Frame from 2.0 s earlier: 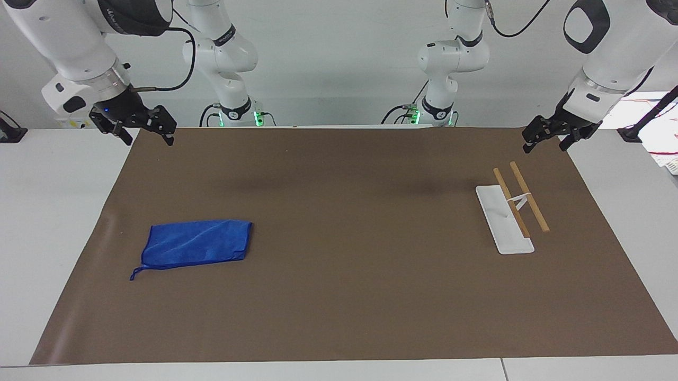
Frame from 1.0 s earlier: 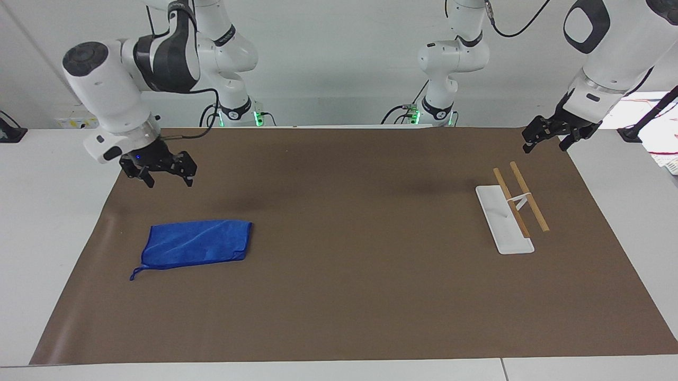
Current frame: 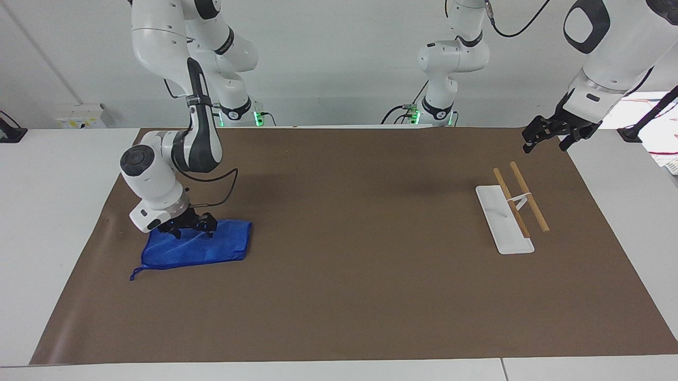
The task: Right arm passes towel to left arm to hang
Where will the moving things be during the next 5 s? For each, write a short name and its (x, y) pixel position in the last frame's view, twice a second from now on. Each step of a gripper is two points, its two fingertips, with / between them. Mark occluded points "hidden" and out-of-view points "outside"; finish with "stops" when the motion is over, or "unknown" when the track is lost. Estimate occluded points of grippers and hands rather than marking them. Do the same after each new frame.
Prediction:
blue towel: (196, 243) (196, 243) (196, 243) (198, 242) (222, 234) (278, 215) (352, 190) (410, 171) (423, 162) stops
robot's left gripper: (528, 150)/(562, 148) (528, 150)/(562, 148) (528, 150)/(562, 148) (528, 150)/(562, 148) (528, 150)/(562, 148) (528, 150)/(562, 148) (528, 150)/(562, 148) (501, 156)/(531, 150) (458, 175)/(471, 161) (444, 180)/(452, 165) (447, 177)/(447, 176)
robot's right gripper: (182, 236)/(212, 235) (186, 236)/(212, 235) (190, 238)/(211, 237) (202, 238)/(203, 238) (210, 230)/(211, 230) (275, 206)/(276, 206) (348, 181)/(350, 181) (401, 165)/(402, 165) (417, 155)/(418, 156) stops

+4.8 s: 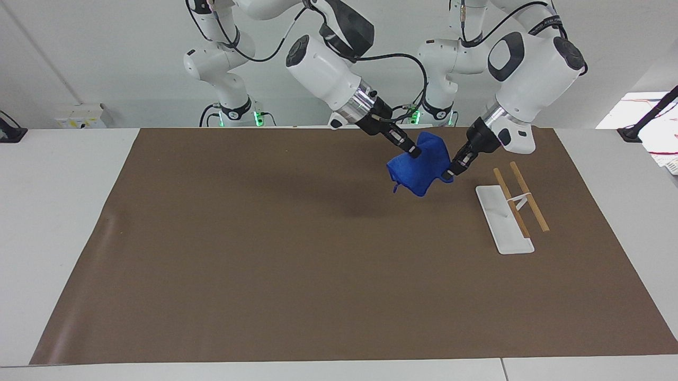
blue towel: (421, 164) (422, 166) (431, 183) (455, 199) (519, 209) (532, 208) (535, 208) (536, 205) (519, 211) stops
robot's left gripper: (446, 178)/(448, 174) (449, 179)/(449, 178) (452, 181)/(453, 181) (479, 187)/(479, 187) (547, 192)/(547, 192) (573, 190)/(573, 190) (580, 191)/(580, 191) (586, 188)/(586, 188) (591, 193)/(590, 179) (568, 192)/(580, 180) (513, 182)/(540, 176)
robot's right gripper: (416, 156)/(417, 157) (416, 156)/(417, 157) (374, 161)/(395, 167) (271, 176)/(303, 178) (173, 160)/(208, 164) (143, 146)/(179, 150) (143, 146)/(179, 150) (145, 144)/(181, 148) (135, 142)/(171, 146) (128, 142)/(165, 146) (128, 142)/(164, 146)

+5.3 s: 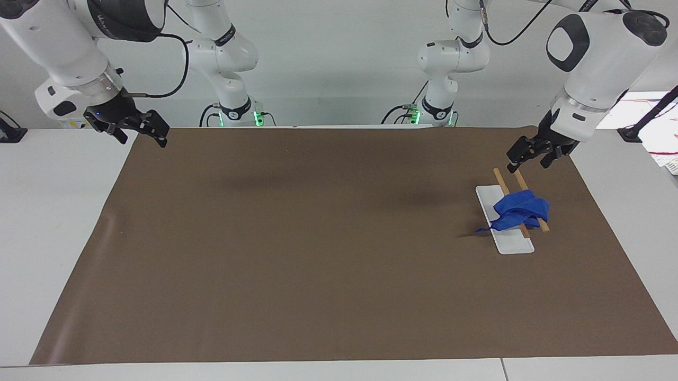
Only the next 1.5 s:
robot's left gripper: (513, 170)/(543, 165) (505, 155)/(536, 153) (502, 150)/(533, 148) (501, 152)/(533, 149)

